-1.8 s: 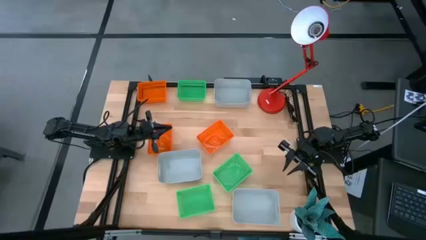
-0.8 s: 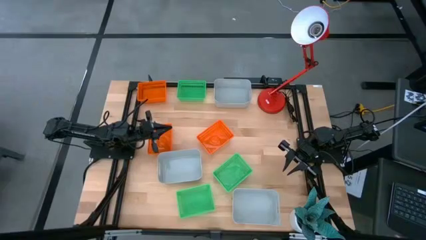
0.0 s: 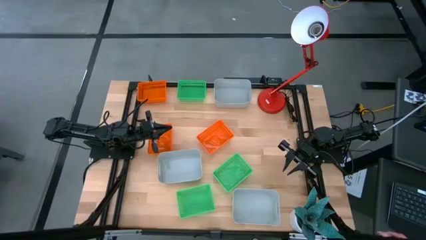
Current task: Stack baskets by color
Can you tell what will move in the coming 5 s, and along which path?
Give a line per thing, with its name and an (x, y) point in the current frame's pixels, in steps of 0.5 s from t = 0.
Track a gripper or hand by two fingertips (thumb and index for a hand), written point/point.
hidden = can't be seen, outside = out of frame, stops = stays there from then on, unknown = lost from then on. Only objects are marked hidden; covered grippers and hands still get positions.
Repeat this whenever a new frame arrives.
robot's left gripper: (172, 127)/(172, 127) (173, 129)/(173, 129) (173, 129)/(173, 129) (173, 129)/(173, 129) (172, 128)/(172, 128) (169, 122)/(169, 122) (182, 123)/(182, 123) (200, 127)/(200, 127) (206, 130)/(207, 132) stops
robot's right gripper: (287, 175)/(283, 171) (287, 175)/(283, 171) (287, 175)/(283, 171) (287, 174)/(283, 171) (288, 153)/(286, 148) (276, 121)/(277, 116) (270, 133)/(270, 129) (262, 138)/(262, 134) (261, 140)/(261, 136) (267, 140)/(268, 136) (267, 140)/(267, 136)

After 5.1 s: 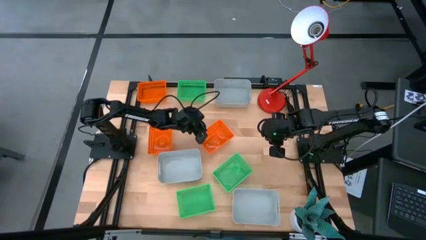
orange basket: (215, 137) (215, 137) (215, 136) (214, 136) (206, 126) (197, 119) (193, 119) stops
gray basket: (256, 207) (256, 207) (256, 207) (256, 207) (256, 207) (256, 207) (256, 207) (256, 207) (256, 207) (257, 206) (259, 196)
robot's left gripper: (206, 128)/(207, 130) (205, 131)/(206, 133) (204, 131)/(206, 133) (204, 131)/(206, 134) (200, 125)/(202, 127) (185, 120)/(187, 123) stops
robot's right gripper: (267, 140)/(267, 136) (267, 140)/(267, 136) (265, 140)/(265, 136) (265, 140)/(265, 136) (265, 140)/(265, 136) (265, 140)/(265, 136) (261, 144)/(262, 140) (262, 178)/(261, 174) (261, 192)/(260, 188) stops

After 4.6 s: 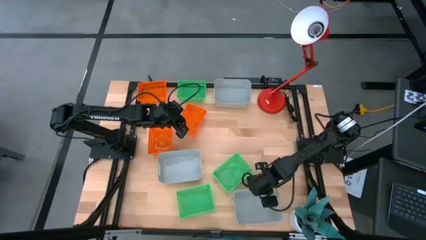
gray basket: (258, 206) (260, 193) (248, 145) (236, 97) (234, 83) (236, 87) (236, 89) stops
hand on the right: outside outside outside (276, 230)/(278, 217) (274, 227)/(276, 214) (272, 223)/(273, 210) (271, 221)/(273, 206) (269, 222)/(271, 207) (265, 224)/(267, 209) (264, 223)/(265, 208) outside
robot's right gripper: (260, 192)/(259, 189) (263, 178)/(263, 177) (253, 102)/(253, 102) (246, 62)/(246, 62) (241, 75)/(241, 75) (243, 75)/(243, 75) (242, 77)/(243, 75) (242, 77)/(242, 72) (235, 67)/(236, 63) (236, 71)/(237, 67) (237, 70)/(238, 67)

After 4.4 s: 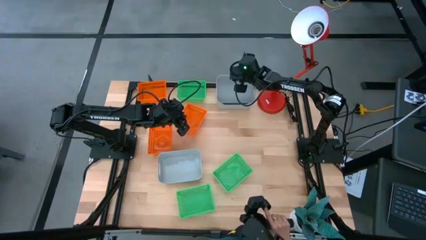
gray basket: (180, 166) (180, 166) (180, 166) (180, 166) (180, 166) (198, 159) (204, 149) (211, 148) (218, 147) (223, 147) (224, 147)
green basket: (232, 172) (232, 172) (232, 172) (232, 172) (232, 172) (243, 173) stops
robot's left gripper: (185, 113)/(187, 116) (185, 113)/(187, 116) (185, 113)/(187, 116) (185, 142)/(186, 145) (186, 158)/(187, 162) (213, 141)/(213, 144) (224, 124)/(224, 126) (179, 153)/(179, 153) (183, 147)/(183, 147) (206, 131)/(206, 131) (183, 124)/(183, 124)
robot's right gripper: (236, 70)/(237, 67) (237, 72)/(238, 69) (239, 80)/(240, 77) (261, 96)/(262, 93) (264, 94)/(265, 91) (264, 94)/(265, 91) (264, 94)/(265, 91) (264, 94)/(265, 91) (264, 94)/(265, 91) (264, 94)/(265, 91) (259, 94)/(260, 91)

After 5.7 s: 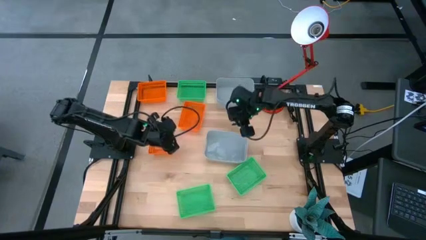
gray basket: (226, 147) (226, 147) (226, 147) (226, 147) (226, 146) (228, 126) (232, 79) (235, 84) (235, 88) stops
hand on the right: outside outside outside outside outside outside (272, 237)/(274, 228) (272, 229)/(276, 217) (270, 221)/(274, 207) (267, 218)/(270, 203) (269, 221)/(272, 206)
robot's right gripper: (232, 124)/(232, 121) (225, 129)/(225, 125) (225, 129)/(225, 126) (225, 134)/(225, 130) (229, 138)/(229, 134) (227, 126)/(227, 126) (239, 65)/(239, 65) (241, 69)/(241, 69) (238, 75)/(238, 75) (236, 78)/(236, 74) (236, 79)/(236, 74)

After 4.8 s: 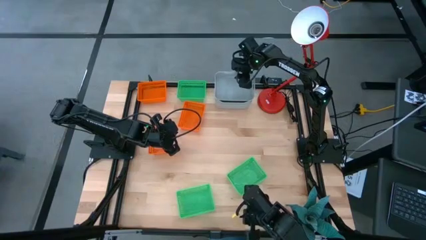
hand on the right: (268, 219)/(272, 205) (270, 222)/(274, 208) (272, 225)/(276, 211) (268, 224)/(271, 208) (263, 222)/(264, 204) (256, 220)/(256, 202) outside outside outside outside outside
robot's left gripper: (177, 130)/(178, 132) (177, 130)/(179, 132) (177, 130)/(178, 132) (177, 130)/(178, 132) (177, 130)/(178, 132) (177, 130)/(178, 132) (177, 130)/(178, 132) (181, 128)/(182, 130) (185, 111)/(187, 112) stops
robot's right gripper: (235, 78)/(235, 73) (236, 78)/(236, 74) (235, 71)/(235, 67) (242, 63)/(243, 58) (237, 64)/(237, 59) (232, 66)/(233, 61) (234, 66)/(235, 61) (244, 83)/(245, 79) (254, 81)/(255, 76) (275, 96)/(275, 90) (290, 106)/(289, 100)

